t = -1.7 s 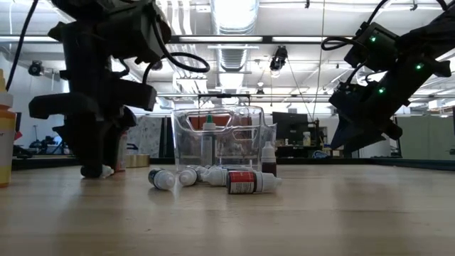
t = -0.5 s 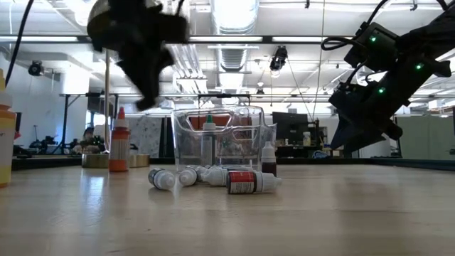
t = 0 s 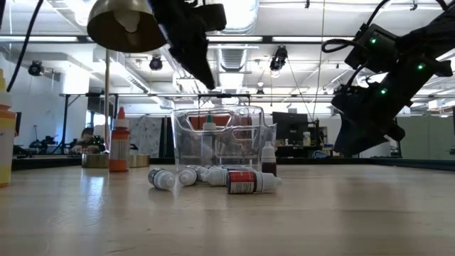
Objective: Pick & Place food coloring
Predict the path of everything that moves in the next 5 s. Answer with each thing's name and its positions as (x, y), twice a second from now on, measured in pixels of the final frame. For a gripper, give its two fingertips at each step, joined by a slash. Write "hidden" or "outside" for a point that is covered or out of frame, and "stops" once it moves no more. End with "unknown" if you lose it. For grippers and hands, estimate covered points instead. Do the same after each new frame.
small dark dropper bottle with white cap: (208, 84) (205, 111) (201, 137) (197, 164) stops
red-orange squeeze bottle with orange tip: (119, 143) (119, 143) (119, 143) (119, 143) (120, 143) (121, 143) (122, 143) (122, 143) (129, 135) (148, 125) (169, 131)
robot's left gripper: (212, 87)/(213, 87) (156, 81)/(153, 80) (120, 90)/(114, 90) (112, 114)/(107, 116) (117, 118)/(115, 121) (122, 120)/(119, 121) (124, 128)/(120, 129) (127, 128)/(123, 128) (128, 129)/(126, 129) (153, 84)/(153, 81) (210, 82)/(211, 81)

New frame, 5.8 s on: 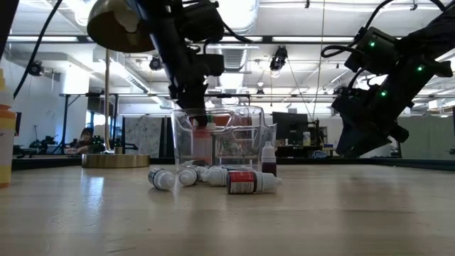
yellow squeeze bottle: (2, 135) (2, 135) (2, 135) (2, 135) (2, 135) (2, 135) (3, 135) (43, 114) (138, 83) (231, 84) (223, 128)
robot's left gripper: (203, 128)/(204, 128) (202, 129)/(204, 129) (201, 93)/(202, 92) (123, 74)/(111, 67) (42, 68)/(19, 55) (14, 90)/outside (7, 112)/outside (12, 108)/outside (158, 58)/(157, 54) (226, 74)/(227, 73) (219, 116)/(221, 116)
robot's right gripper: (339, 155)/(350, 158) (338, 155)/(350, 158) (339, 155)/(350, 158) (340, 157)/(352, 159) (344, 160)/(356, 162) (350, 165)/(363, 168) (349, 165)/(362, 168) (349, 165)/(362, 168) (341, 157)/(353, 161) (335, 151)/(347, 155) (336, 152)/(349, 156)

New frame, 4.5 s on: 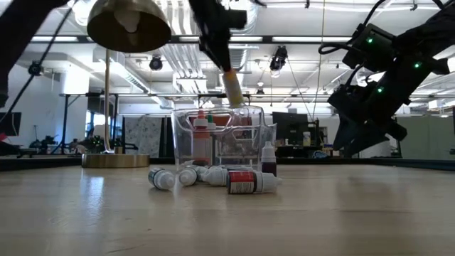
yellow squeeze bottle: (231, 84) (223, 128) (216, 139) (214, 140) stops
robot's left gripper: (226, 74)/(227, 73) (219, 116)/(221, 116) (210, 130)/(213, 130) (217, 121)/(221, 122) (216, 83)/(218, 84) (151, 47)/(147, 43) outside outside outside outside outside

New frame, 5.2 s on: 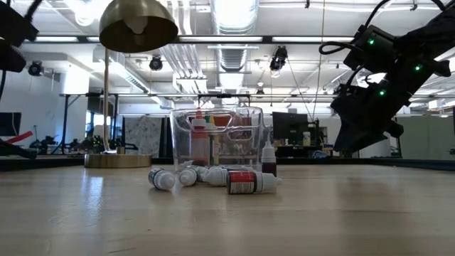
orange squeeze bottle with yellow tip: hidden (59, 107) (150, 96) (223, 97) (222, 137) stops
robot's left gripper: outside (58, 91)/(53, 87) (167, 60)/(168, 58) (219, 82)/(220, 80) (218, 120)/(217, 119) (220, 119)/(219, 118) (215, 49)/(211, 45) outside outside outside outside

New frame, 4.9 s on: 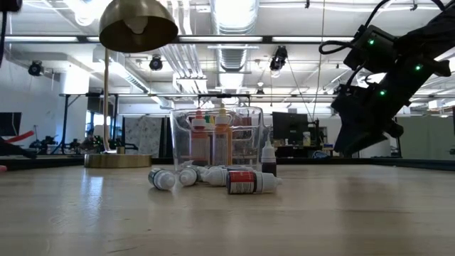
dark red squeeze bottle with red tip: (0, 169) (0, 169) hidden hidden (2, 168) (66, 146) (115, 131) (117, 138) (118, 143) (118, 144) (110, 143)
robot's left gripper: outside outside outside outside outside (110, 121)/(119, 116) (122, 115)/(130, 114) (121, 125)/(128, 126) (123, 128)/(131, 129) (126, 131)/(135, 132) (113, 131)/(122, 133)

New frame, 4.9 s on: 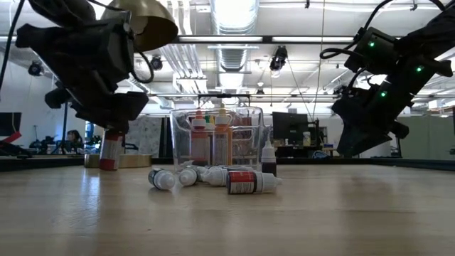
small dark dropper bottle with white cap: (195, 164) (195, 164) (195, 164) (195, 164) (195, 164) (195, 164) (195, 164) (195, 164) (195, 164) (198, 164) (204, 164)
dark red squeeze bottle with red tip: (112, 144) (104, 143) (96, 143) (96, 143) (96, 143) (96, 143) (96, 143) (96, 143) (98, 143) (121, 126) (160, 99)
robot's left gripper: (117, 131)/(126, 132) (107, 131)/(117, 132) (95, 133)/(111, 134) (88, 114)/(107, 117) (81, 100)/(100, 102) (89, 108)/(106, 108) (87, 124)/(105, 125) (88, 127)/(104, 129) (96, 129)/(107, 130) (98, 130)/(106, 130) (131, 99)/(139, 96)

